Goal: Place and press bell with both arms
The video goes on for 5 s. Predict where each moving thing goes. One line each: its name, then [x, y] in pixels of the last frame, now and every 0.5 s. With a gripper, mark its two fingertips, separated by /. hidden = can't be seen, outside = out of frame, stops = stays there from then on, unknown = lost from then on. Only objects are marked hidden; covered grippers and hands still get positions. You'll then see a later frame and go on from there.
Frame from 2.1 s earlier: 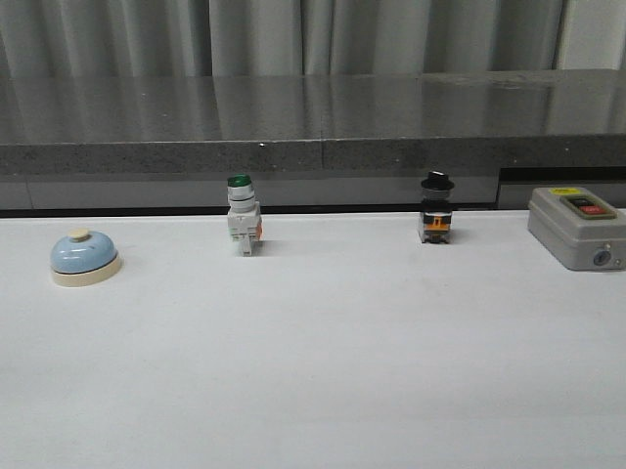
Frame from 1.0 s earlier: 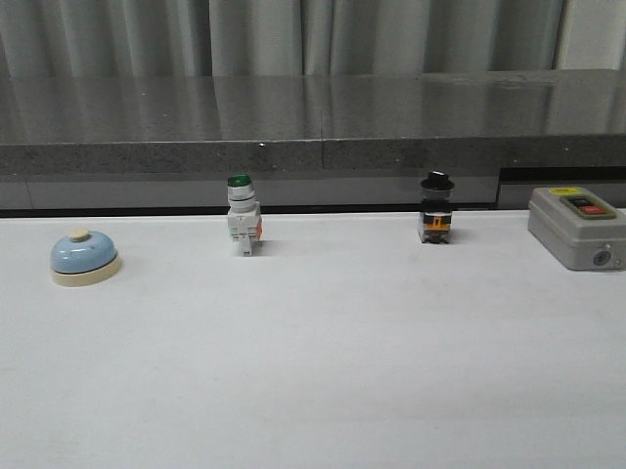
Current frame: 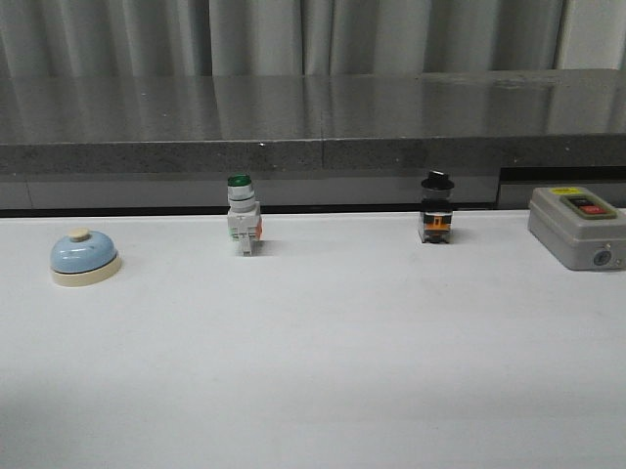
blue bell with cream base: [85, 258] [85, 258] [85, 258] [85, 258] [84, 258] [80, 251] [90, 229] [175, 255] [259, 282] [328, 304] [336, 308]
robot's left gripper: outside outside outside/[59, 142] [48, 210]/[107, 207] [59, 267]/[116, 266] [65, 275]/[111, 274] [55, 221]/[101, 220] [187, 193]/[234, 198] [300, 256]/[347, 269] [312, 315]/[359, 332] [306, 314]/[375, 341]

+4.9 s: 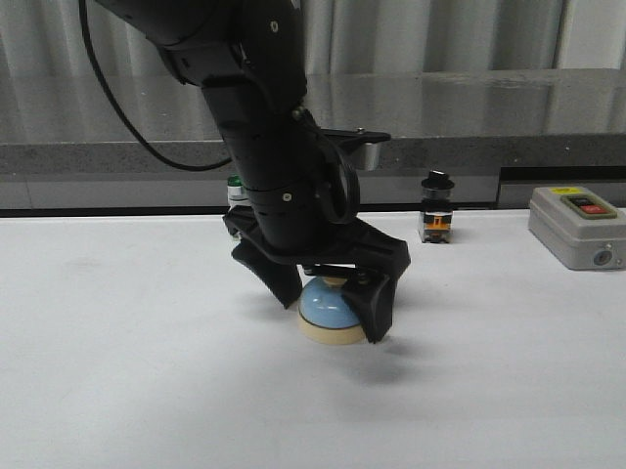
robot's left gripper: [305, 315]/[374, 341] [317, 248]/[390, 266] [226, 134]/[297, 137] outside/[48, 117] outside outside outside outside outside outside outside

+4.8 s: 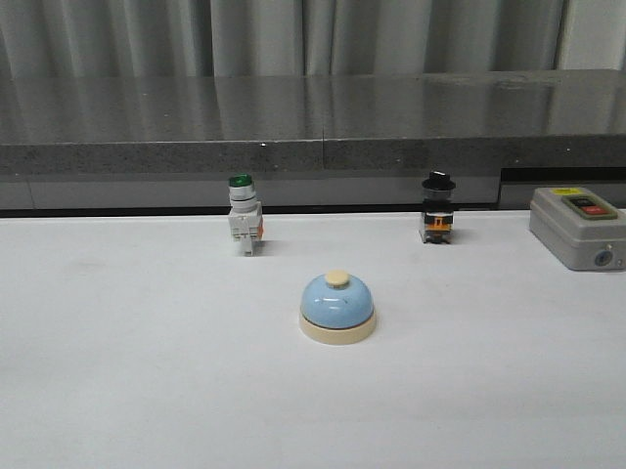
robot's right gripper: outside outside outside outside outside outside outside outside [479, 190]/[479, 190] [356, 236]/[356, 236] [340, 271]/[340, 271]

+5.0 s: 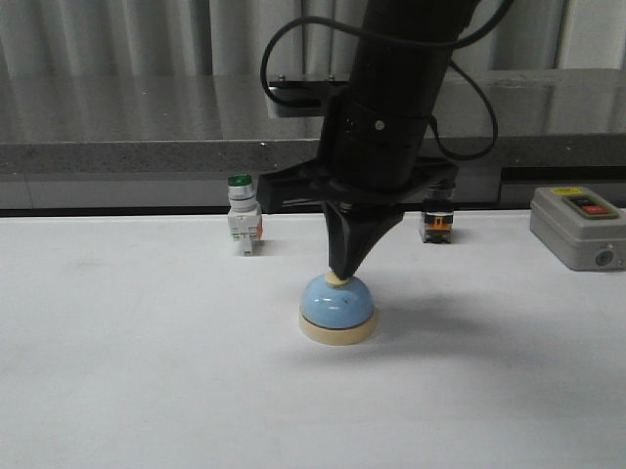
robot's right gripper: [340, 271]/[340, 271] [338, 281]/[338, 281] [357, 154]/[357, 154] [552, 71]/[552, 71] outside outside outside outside outside outside outside

